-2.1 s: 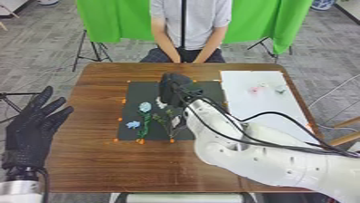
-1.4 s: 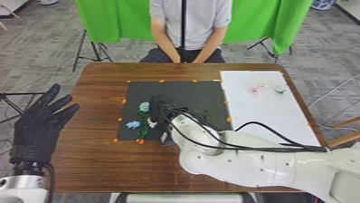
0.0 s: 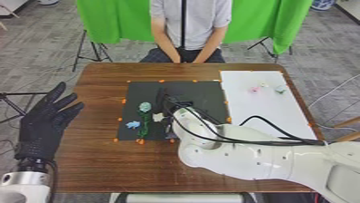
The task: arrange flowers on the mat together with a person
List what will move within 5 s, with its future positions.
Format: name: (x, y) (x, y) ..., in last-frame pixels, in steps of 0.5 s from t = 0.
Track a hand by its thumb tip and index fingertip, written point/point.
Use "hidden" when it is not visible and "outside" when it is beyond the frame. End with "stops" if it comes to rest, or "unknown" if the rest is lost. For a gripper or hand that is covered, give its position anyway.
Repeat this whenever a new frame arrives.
pink flower: (255, 90) (255, 90) hidden hidden hidden (226, 89) (200, 100) (181, 109) (178, 112) stops
left robot hand: (83, 104)/(75, 95) (77, 108)/(71, 98) (72, 112)/(64, 102) (71, 114)/(62, 104) (71, 115)/(62, 105) stops
right robot hand: (165, 116)/(155, 111) (167, 105)/(146, 95) (208, 89)/(200, 76) (229, 92)/(228, 82) (231, 100)/(231, 89) (232, 100)/(231, 89) (232, 100)/(231, 90) (232, 100)/(232, 89) (233, 98)/(233, 87) (256, 92)/(253, 76) (266, 91)/(263, 80)
human hand on the left: outside outside outside outside (230, 58)/(235, 62) (232, 82)/(238, 82) (197, 99)/(201, 99) (201, 81)/(205, 83) (236, 39)/(238, 43) outside outside

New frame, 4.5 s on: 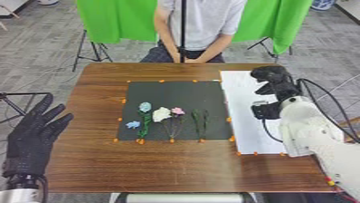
pale blue flower: hidden hidden (280, 90) (280, 90) (280, 90) (274, 89) (260, 88) (219, 91) (201, 106) (198, 111) (198, 112)
left robot hand: (73, 116)/(64, 105) (73, 115)/(65, 105) (74, 115)/(66, 105) (74, 113)/(66, 104) (74, 111)/(65, 102) (73, 112)/(65, 102) (73, 113)/(65, 103) (74, 113)/(65, 103) (75, 113)/(68, 103) (77, 114)/(70, 104) (79, 114)/(71, 105)
right robot hand: (256, 92)/(253, 76) (266, 91)/(263, 80) (276, 90)/(272, 84) (279, 91)/(273, 87) (279, 93)/(272, 91) (275, 91)/(269, 88) (264, 90)/(258, 86) (223, 93)/(216, 88) (205, 107)/(198, 103) (202, 113)/(194, 107) (202, 115)/(192, 108)

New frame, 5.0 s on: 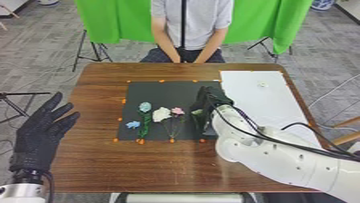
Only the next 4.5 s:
small white flower: (263, 85) hidden hidden hidden hidden (218, 118) stops
right robot hand: (202, 115)/(192, 108) (214, 100)/(207, 91) (228, 90)/(226, 80) (238, 100)/(239, 89) (239, 103)/(240, 92) (239, 105)/(239, 94) (237, 104)/(237, 93) stops
human hand on the left: outside outside outside (229, 63)/(239, 61) (214, 84)/(224, 89) (201, 101)/(210, 111) (212, 87)/(219, 90) outside outside outside

